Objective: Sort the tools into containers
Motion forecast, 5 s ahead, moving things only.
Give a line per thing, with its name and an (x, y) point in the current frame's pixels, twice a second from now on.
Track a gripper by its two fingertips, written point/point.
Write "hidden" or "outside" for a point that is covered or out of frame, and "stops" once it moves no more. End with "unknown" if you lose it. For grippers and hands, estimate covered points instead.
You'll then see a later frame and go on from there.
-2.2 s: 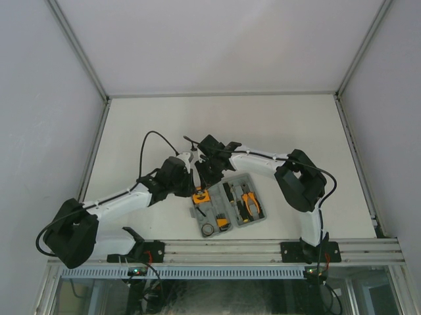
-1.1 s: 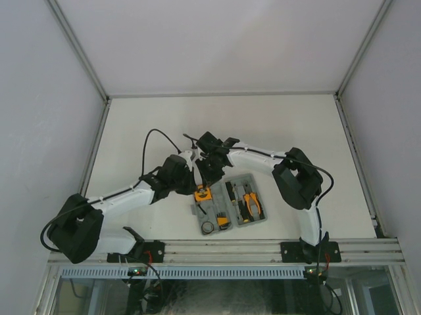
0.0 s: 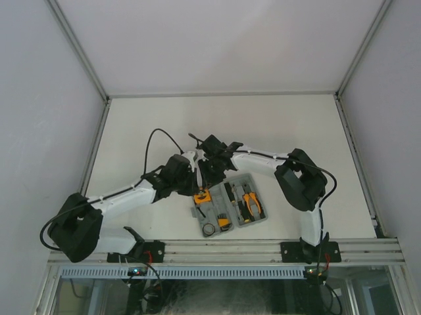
grey plastic tool case: (230, 205) (230, 205) (230, 205) (230, 205) (229, 205) (226, 203) (223, 202) (220, 200) (218, 198) (216, 196) (215, 194)
orange tape measure: (202, 196) (202, 195) (202, 195) (202, 195) (202, 194) (200, 191) (198, 188) (197, 186) (195, 184) (193, 182) (191, 180)
robot's left gripper: (197, 190)/(199, 190) (191, 183)/(195, 183) (187, 200)/(194, 200) (192, 209)/(198, 209) (192, 210)/(196, 210) (194, 210)/(195, 210) (192, 204)/(192, 204) (180, 195)/(180, 195) stops
robot's right gripper: (205, 187)/(208, 186) (209, 176)/(215, 175) (225, 181)/(236, 179) (235, 176)/(248, 175) (237, 175)/(249, 175) (238, 176)/(251, 176) (249, 172)/(263, 175) (254, 175)/(267, 180) (255, 185)/(258, 186) (253, 187)/(253, 188) (245, 192)/(245, 192)

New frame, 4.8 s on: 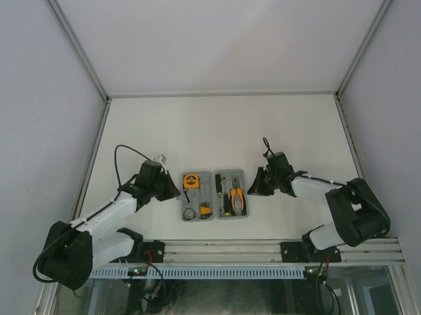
grey plastic tool case: (215, 195) (214, 193) (212, 192) (209, 190) (206, 187) (204, 186) (208, 188) (211, 196) stops
orange tape measure: (191, 180) (191, 179) (190, 178) (193, 174) (200, 168) (203, 168) hidden hidden hidden hidden hidden
robot's left gripper: (179, 193)/(179, 193) (181, 191)/(181, 191) (182, 190)/(182, 190) (183, 182)/(183, 182) (193, 174)/(193, 174) (198, 173)/(198, 173) (196, 179)/(196, 179) (194, 193)/(194, 193) (192, 191)/(194, 191) (188, 190)/(198, 188) (190, 192)/(202, 189)
robot's right gripper: (248, 192)/(248, 192) (244, 190)/(244, 190) (240, 182)/(240, 182) (235, 178)/(236, 178) (227, 181)/(227, 181) (212, 175)/(212, 175) (201, 175)/(201, 175) (203, 183)/(203, 183) (210, 177)/(212, 176) (220, 185)/(228, 184) (218, 190)/(228, 189)

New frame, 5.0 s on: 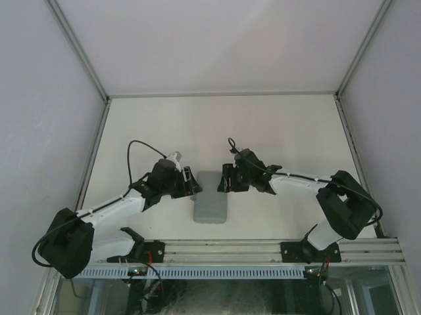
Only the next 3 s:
robot's left gripper: (190, 192)/(201, 189) (192, 193)/(201, 191) (194, 194)/(200, 193) (195, 194)/(199, 193) (196, 194)/(198, 193) (196, 193)/(198, 193) (178, 168)/(193, 167)
robot's right gripper: (218, 190)/(228, 189) (215, 192)/(230, 191) (215, 192)/(229, 192) (215, 192)/(228, 192) (215, 192)/(228, 192) (215, 190)/(227, 191) (224, 162)/(243, 160)

